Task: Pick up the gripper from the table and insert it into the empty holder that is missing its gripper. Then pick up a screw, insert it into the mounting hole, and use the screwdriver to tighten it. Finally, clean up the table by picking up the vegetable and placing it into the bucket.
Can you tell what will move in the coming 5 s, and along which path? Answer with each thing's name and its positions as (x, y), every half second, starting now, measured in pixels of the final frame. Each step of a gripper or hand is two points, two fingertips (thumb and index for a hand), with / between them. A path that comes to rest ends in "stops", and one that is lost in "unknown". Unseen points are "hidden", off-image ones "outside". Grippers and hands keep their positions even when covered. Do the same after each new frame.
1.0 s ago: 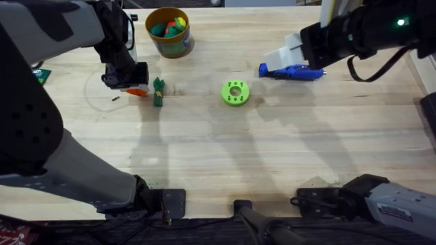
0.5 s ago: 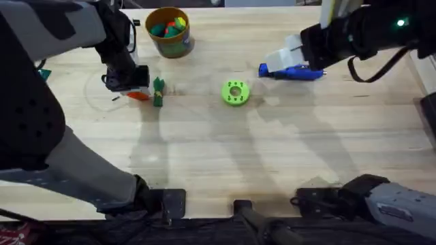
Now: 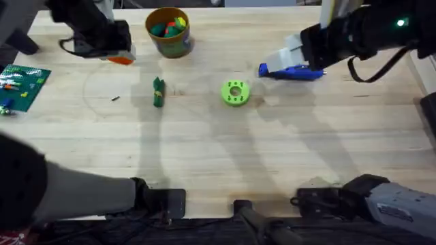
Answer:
green toy vegetable bundle: (158, 92) (158, 92) (158, 92) (158, 92) (156, 92) (153, 92) (134, 21) (159, 22) (163, 26) stops
left gripper: (127, 63)/(132, 62) (129, 72)/(145, 70) (132, 81)/(158, 78) (134, 89)/(170, 86) (141, 90)/(165, 89) (147, 92)/(160, 92) (130, 18)/(140, 18) (154, 18)/(163, 18) (152, 27)/(176, 27) (131, 33)/(169, 34) (117, 44)/(164, 46)

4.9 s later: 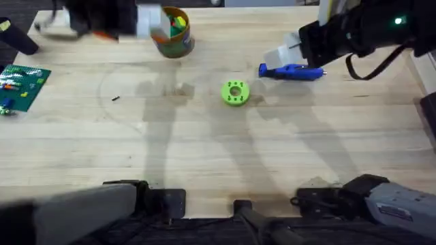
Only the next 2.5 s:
left gripper: (115, 39)/(163, 41) (124, 67)/(168, 69) (128, 78)/(170, 80) (128, 78)/(170, 80) (129, 79)/(170, 81) (125, 89)/(169, 89)
right gripper: (267, 62)/(309, 49) (267, 62)/(309, 49) (267, 62)/(309, 49) (267, 62)/(309, 49) (268, 64)/(310, 51) (285, 64)/(330, 50)
human hand: outside outside outside outside (299, 212)/(305, 190) (283, 121)/(296, 103)

